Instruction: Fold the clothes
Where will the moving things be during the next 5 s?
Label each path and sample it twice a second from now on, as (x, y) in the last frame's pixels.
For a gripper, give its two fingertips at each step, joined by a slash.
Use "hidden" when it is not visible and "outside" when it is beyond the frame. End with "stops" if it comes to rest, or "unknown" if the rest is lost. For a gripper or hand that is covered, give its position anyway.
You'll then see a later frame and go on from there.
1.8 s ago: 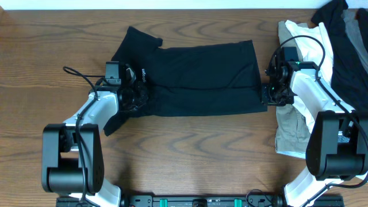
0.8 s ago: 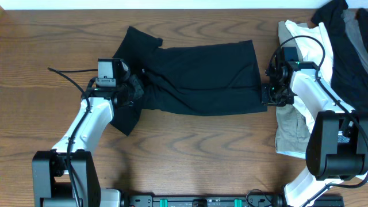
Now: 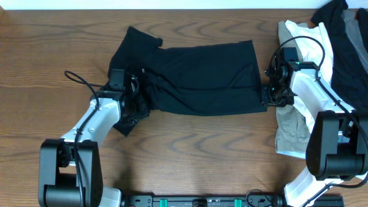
robot's left gripper: (141, 116)/(147, 113) (113, 116)/(120, 112) (103, 124)/(109, 119) (121, 107)/(126, 104) (134, 104)/(139, 102) (134, 105)/(139, 103) (134, 105)/(139, 104) (134, 105)/(139, 104) (134, 106)/(139, 104) (133, 106)/(140, 104) (132, 108)/(140, 106)
robot's right gripper: (265, 103)/(270, 103) (265, 104)/(270, 105) (265, 104)/(270, 105) (261, 100)/(265, 100) (250, 99)/(253, 99) (247, 98)/(250, 98) (244, 98)/(247, 98) (255, 105)/(258, 105) (264, 108)/(267, 108) (266, 96)/(270, 96) (256, 100)/(258, 100)

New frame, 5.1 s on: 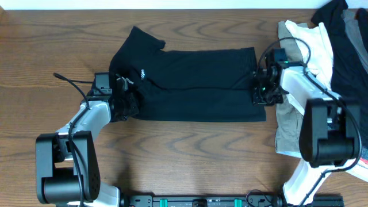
black t-shirt: (180, 84) (180, 95) (179, 102) (178, 105) stops
robot's left gripper: (132, 109)/(140, 106) (131, 122)/(139, 118) (130, 130)/(138, 127) (125, 121)/(134, 118) (134, 119)/(142, 116) (139, 115)/(147, 112) (144, 113)/(146, 113) (142, 70)/(151, 68) (144, 106)/(156, 103) (131, 119)/(143, 116) (126, 104)/(146, 100)
robot's right gripper: (255, 104)/(257, 104) (258, 121)/(260, 121) (261, 123)/(262, 124) (265, 110)/(267, 110) (265, 110)/(267, 110) (264, 109)/(267, 110) (264, 109)/(267, 109) (264, 110)/(267, 110) (264, 110)/(267, 110) (264, 110)/(268, 110) (259, 103)/(268, 103)

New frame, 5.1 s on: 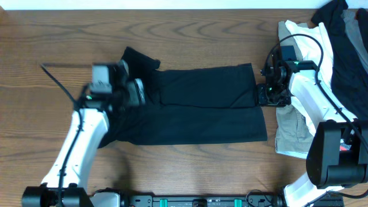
black t-shirt: (178, 105) (178, 105) (178, 105) (178, 105) (178, 105) (177, 105) (176, 106) (176, 109) (176, 113) (176, 116) (176, 121)
robot's left gripper: (121, 86)/(143, 83) (105, 61)/(124, 55) (109, 69)/(125, 64) (121, 70)/(122, 70) (114, 60)/(115, 60) (115, 63)/(115, 63) (115, 65)/(116, 65) (115, 65)/(115, 65) (110, 64)/(110, 64) (111, 92)/(112, 92) (112, 106)/(113, 105)
robot's right gripper: (257, 103)/(267, 103) (255, 105)/(266, 106) (255, 106)/(266, 107) (255, 102)/(265, 103) (250, 73)/(263, 74) (240, 68)/(253, 68) (247, 68)/(247, 68) (251, 71)/(251, 71) (264, 69)/(264, 69) (276, 95)/(276, 95) (281, 108)/(281, 108)

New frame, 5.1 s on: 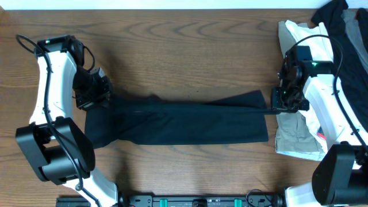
black t-shirt: (177, 121) (177, 122) (178, 122) (178, 122) (178, 122) (177, 121) (173, 116) (169, 113) (168, 116) (171, 115) (185, 114)
robot's left gripper: (112, 108)/(113, 108) (116, 127)/(116, 127) (115, 131)/(116, 130) (109, 139)/(116, 136) (115, 105)/(116, 105) (130, 120)/(130, 120) (115, 106)/(116, 105) (114, 113)/(122, 109) (115, 117)/(124, 113) (115, 121)/(124, 116) (109, 116)/(120, 111)
robot's right gripper: (281, 109)/(282, 109) (281, 113)/(284, 113) (280, 113)/(283, 113) (279, 112)/(283, 113) (280, 112)/(282, 112) (272, 109)/(278, 109) (258, 105)/(273, 106) (246, 111)/(258, 113) (232, 114)/(243, 117) (235, 116)/(235, 116) (270, 109)/(270, 109)

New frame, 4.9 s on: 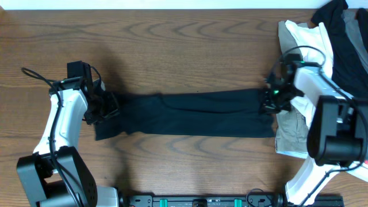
black t-shirt: (184, 114) (187, 112) (179, 113) (170, 113) stops
robot's left gripper: (109, 116)/(120, 110) (115, 117)/(126, 112) (124, 119)/(135, 116) (124, 120)/(135, 116) (124, 119)/(135, 116) (124, 119)/(135, 116) (124, 119)/(135, 116) (124, 119)/(135, 116) (119, 119)/(132, 116) (109, 112)/(127, 107) (118, 117)/(135, 113)
robot's right gripper: (264, 111)/(264, 111) (254, 104)/(254, 104) (213, 103)/(213, 103) (197, 107)/(199, 107) (184, 102)/(191, 102) (190, 98)/(198, 96) (207, 89)/(210, 88) (183, 106)/(186, 105) (193, 102)/(199, 100) (218, 95)/(225, 93) (218, 97)/(225, 95)

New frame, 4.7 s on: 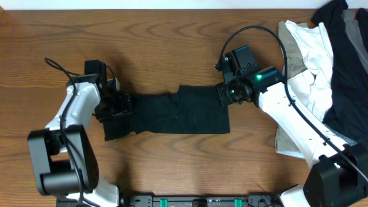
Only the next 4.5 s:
black t-shirt: (169, 112) (168, 112) (167, 112) (164, 111) (159, 110) (150, 108) (150, 107) (159, 109) (163, 110) (163, 110)
robot's left gripper: (115, 115)/(132, 110) (117, 117)/(134, 113) (111, 115)/(130, 111) (118, 112)/(127, 109) (122, 112)/(123, 111) (100, 101)/(101, 101) (119, 94)/(120, 94) (147, 101)/(148, 101) (167, 104)/(170, 105) (170, 108)/(181, 110)
robot's right gripper: (218, 95)/(225, 93) (219, 97)/(226, 95) (219, 98)/(226, 96) (220, 98)/(227, 96) (221, 100)/(228, 98) (221, 101)/(228, 99) (225, 102)/(232, 100) (239, 99)/(246, 99) stops

